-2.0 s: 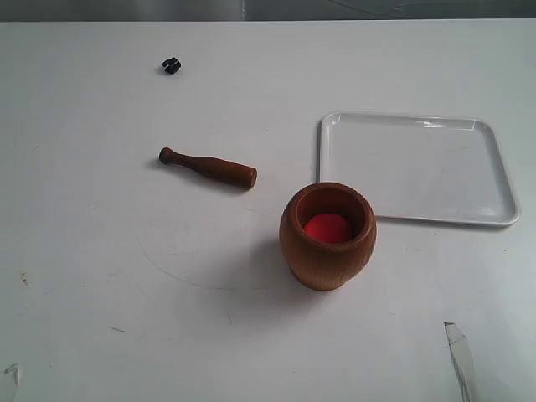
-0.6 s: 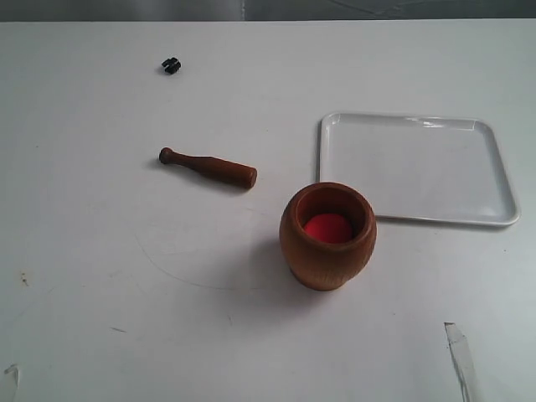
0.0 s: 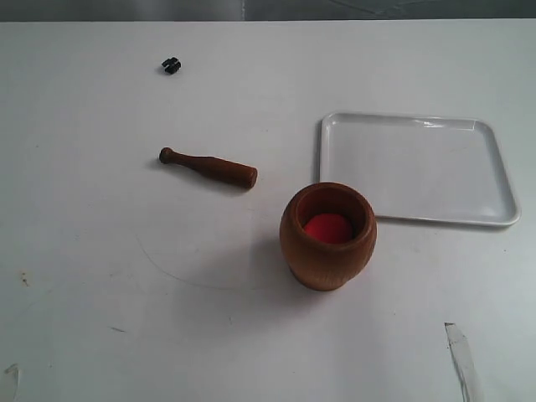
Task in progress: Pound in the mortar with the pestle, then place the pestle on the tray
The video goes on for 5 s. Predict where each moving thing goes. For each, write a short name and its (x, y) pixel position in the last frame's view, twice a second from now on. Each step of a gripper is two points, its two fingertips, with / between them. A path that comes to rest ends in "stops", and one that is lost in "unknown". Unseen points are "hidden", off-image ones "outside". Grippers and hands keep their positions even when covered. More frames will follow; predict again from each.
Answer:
brown wooden pestle: (211, 168) (211, 168) (211, 168) (211, 168) (211, 168) (211, 168) (207, 156) (180, 99) (185, 60) (189, 21) (247, 27)
robot's right gripper: outside (302, 38)/(303, 37) (211, 178)/(219, 128) (151, 163)/(162, 114) (176, 172)/(189, 135) (180, 171)/(190, 143) (182, 175)/(191, 151) (143, 92)/(151, 79) outside outside outside

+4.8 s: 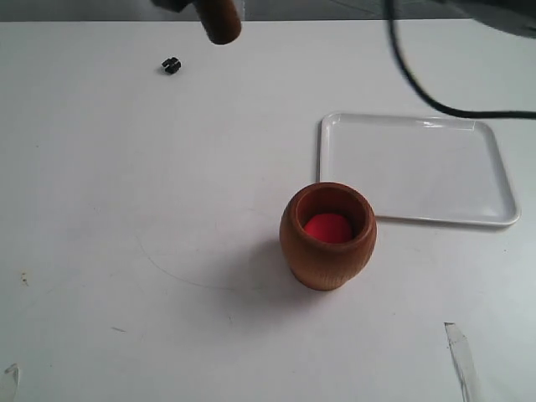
brown wooden pestle: (212, 3) (300, 63) (350, 123) (336, 169) (325, 169) (335, 138) (346, 107) (332, 133) (321, 160) (339, 161) (454, 52)
robot's right gripper: outside (358, 2)/outside (346, 99)/(364, 87) (316, 151)/(331, 140) (310, 147)/(325, 134) (316, 157)/(331, 144) (328, 77)/(347, 60) (290, 163)/(303, 150) (315, 81)/(333, 63) (299, 159)/(313, 147) outside

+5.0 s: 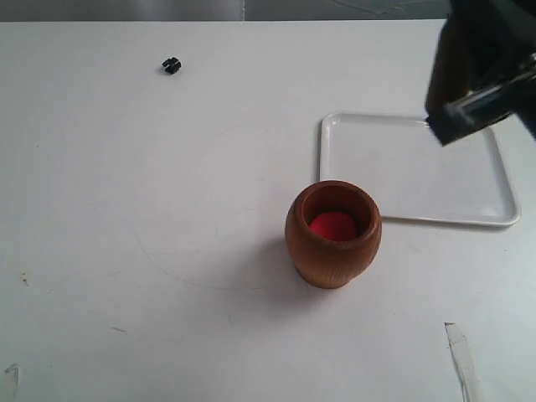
brown wooden pestle: (454, 52) (447, 70) (443, 111) (438, 154) (426, 165) (416, 168) (406, 170) (391, 176) (385, 179) stops
robot's right gripper: outside outside (412, 86)/(431, 79) (416, 132)/(432, 128) (406, 137)/(433, 130) (448, 83)/(482, 79) outside outside outside outside outside

